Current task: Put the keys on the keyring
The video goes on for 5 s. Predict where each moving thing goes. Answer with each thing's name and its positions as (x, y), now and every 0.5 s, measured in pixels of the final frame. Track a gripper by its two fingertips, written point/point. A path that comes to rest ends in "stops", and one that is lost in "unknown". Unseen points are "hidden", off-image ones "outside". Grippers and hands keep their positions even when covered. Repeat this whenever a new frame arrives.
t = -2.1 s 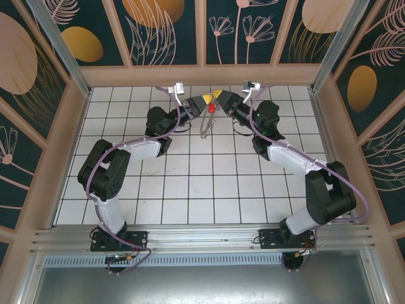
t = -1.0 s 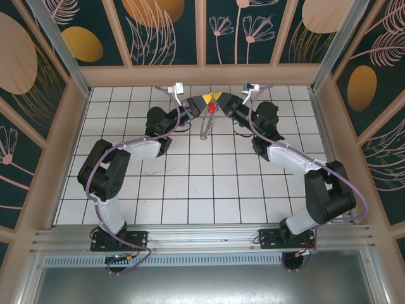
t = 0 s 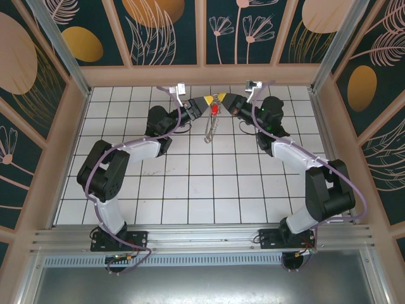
key with red tag: (215, 106) (223, 107) (223, 107) (222, 107) (221, 108) (221, 107) (221, 107) (220, 108) (220, 108) (220, 107) (220, 103)
metal plate with keyrings: (212, 123) (221, 119) (218, 123) (219, 123) (216, 124) (217, 122) (217, 121) (217, 123) (217, 123) (218, 124) (217, 118)
robot's left gripper: (211, 98)/(211, 98) (210, 93)/(212, 94) (216, 93)/(217, 94) (217, 97)/(218, 98) (218, 97)/(218, 98) (218, 97)/(218, 98) (218, 98)/(219, 99) (218, 98)/(219, 99) (219, 98)/(219, 98) (219, 97)/(219, 97) (218, 94)/(218, 94)
robot's right gripper: (219, 95)/(219, 95) (227, 96)/(227, 96) (227, 96)/(227, 96) (226, 96)/(226, 96) (224, 97)/(224, 97) (224, 96)/(224, 96) (223, 96)/(223, 97) (222, 96)/(222, 96) (222, 96)/(222, 96) (229, 94)/(230, 95) (231, 107)/(234, 105)

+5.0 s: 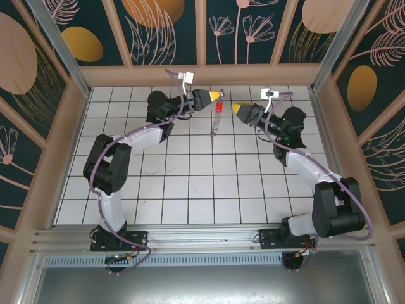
key with red tag: (220, 103) (224, 104) (224, 104) (223, 105) (220, 109) (221, 110) (222, 111) (225, 112) (225, 112) (226, 113) (228, 114)
metal plate with keyrings: (216, 118) (220, 120) (221, 122) (217, 121) (215, 119) (217, 121) (219, 123) (223, 125) (224, 126) (225, 123) (219, 128)
robot's left gripper: (218, 94)/(218, 94) (221, 95)/(221, 95) (222, 95)/(222, 95) (222, 95)/(222, 95) (222, 95)/(222, 95) (223, 95)/(223, 95) (223, 98)/(223, 98) (222, 101)/(222, 101) (221, 101)/(221, 101) (221, 103)/(221, 103) (222, 104)/(222, 104)
robot's right gripper: (233, 105)/(236, 104) (222, 112)/(225, 107) (224, 109)/(228, 105) (221, 109)/(225, 104) (219, 108)/(220, 107) (220, 108)/(220, 108) (222, 111)/(222, 111) (224, 110)/(224, 110) (224, 110)/(224, 110) (225, 113)/(225, 113) (227, 113)/(228, 113)

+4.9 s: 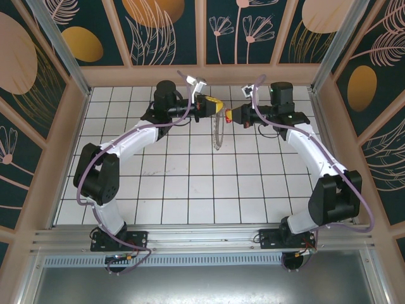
key with red tag: (228, 115) (229, 111) (227, 106) (227, 110) (227, 110) (227, 105) (227, 106) (219, 101) (202, 117) (188, 140) (176, 164)
metal plate with keyrings: (219, 128) (219, 128) (219, 124) (222, 127) (220, 123) (219, 127) (219, 127) (216, 118) (193, 116) (183, 129) (180, 146)
robot's left gripper: (221, 104)/(221, 104) (222, 104)/(222, 104) (221, 103)/(222, 103) (221, 103)/(221, 103) (221, 103)/(221, 103) (222, 103)/(222, 103) (217, 99)/(220, 103) (189, 88)/(195, 91) (179, 86)/(186, 89) (178, 93)/(185, 95) (178, 93)/(185, 95)
robot's right gripper: (227, 113)/(227, 113) (229, 109)/(229, 109) (226, 102)/(226, 102) (227, 106)/(227, 106) (227, 110)/(227, 110) (227, 102)/(227, 101) (226, 103)/(226, 103) (220, 99)/(220, 99) (198, 106)/(199, 106) (189, 158)/(189, 158) (182, 160)/(182, 160)

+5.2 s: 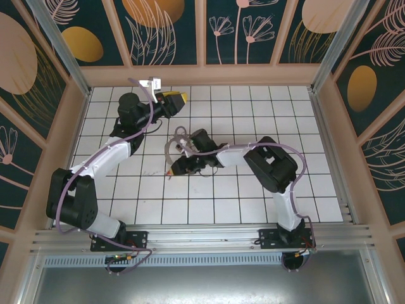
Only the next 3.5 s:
robot's left gripper: (179, 93)/(185, 94) (178, 92)/(186, 94) (142, 97)/(163, 100) (107, 132)/(131, 128) (102, 146)/(126, 140) (106, 138)/(129, 134) stops
robot's right gripper: (171, 173)/(176, 173) (173, 160)/(180, 158) (229, 113)/(245, 114) (277, 119)/(298, 127) (281, 138)/(302, 145) (274, 135)/(295, 138) stops

